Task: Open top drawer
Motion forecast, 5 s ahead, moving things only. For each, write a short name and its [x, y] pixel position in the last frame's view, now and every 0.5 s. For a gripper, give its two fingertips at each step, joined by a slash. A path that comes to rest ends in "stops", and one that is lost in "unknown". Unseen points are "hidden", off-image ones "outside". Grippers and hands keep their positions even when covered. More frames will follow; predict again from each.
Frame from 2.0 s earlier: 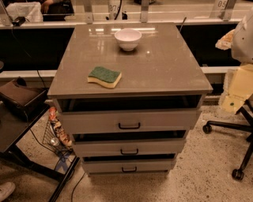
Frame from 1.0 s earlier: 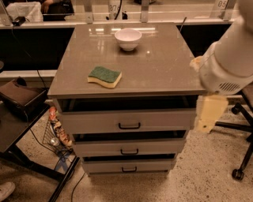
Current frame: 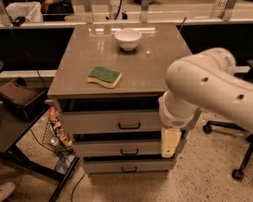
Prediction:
grey top drawer with black handle: [129, 114] [129, 114] [129, 114] [129, 114] [129, 114] [129, 115] [129, 115] [129, 118] [129, 122] stops
white robot gripper with yellow fingers: [161, 100]/[167, 156] [159, 105]/[165, 160] [157, 109]/[162, 164] [140, 112]/[146, 165] [132, 112]/[135, 164] [131, 117]/[133, 161] [130, 128]/[131, 152] [131, 135]/[131, 149] [131, 141]/[132, 146] stops

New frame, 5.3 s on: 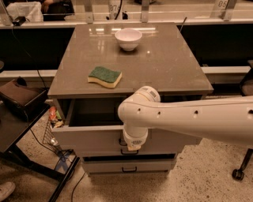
grey top drawer with black handle: [130, 122] [130, 124] [130, 125] [130, 127] stops
white robot gripper with yellow fingers: [132, 142]/[133, 148] [134, 145]/[135, 151] [135, 148]/[136, 153] [137, 150]/[138, 155] [138, 151]/[140, 156] [143, 152]/[145, 157] [166, 146]/[167, 151] [193, 137]/[194, 142] [203, 134]/[204, 138] [185, 129]/[186, 134] [168, 123]/[169, 128]

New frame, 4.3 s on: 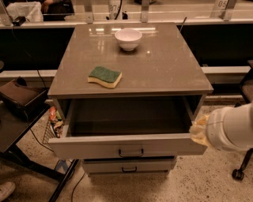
grey top drawer with black handle: [130, 128] [130, 128] [130, 128] [130, 128] [130, 128] [130, 130] [131, 134] [131, 141] [131, 148] [132, 152] [132, 152]
white robot gripper with yellow fingers: [191, 131]/[192, 136] [173, 125]/[175, 130] [165, 123]/[166, 128] [160, 123]/[162, 128] [159, 123]/[161, 128] [157, 130]/[159, 135] [161, 140]/[163, 145] [166, 150]/[168, 155] [169, 160]/[171, 166] [171, 168]/[174, 174] [172, 168]/[174, 174]

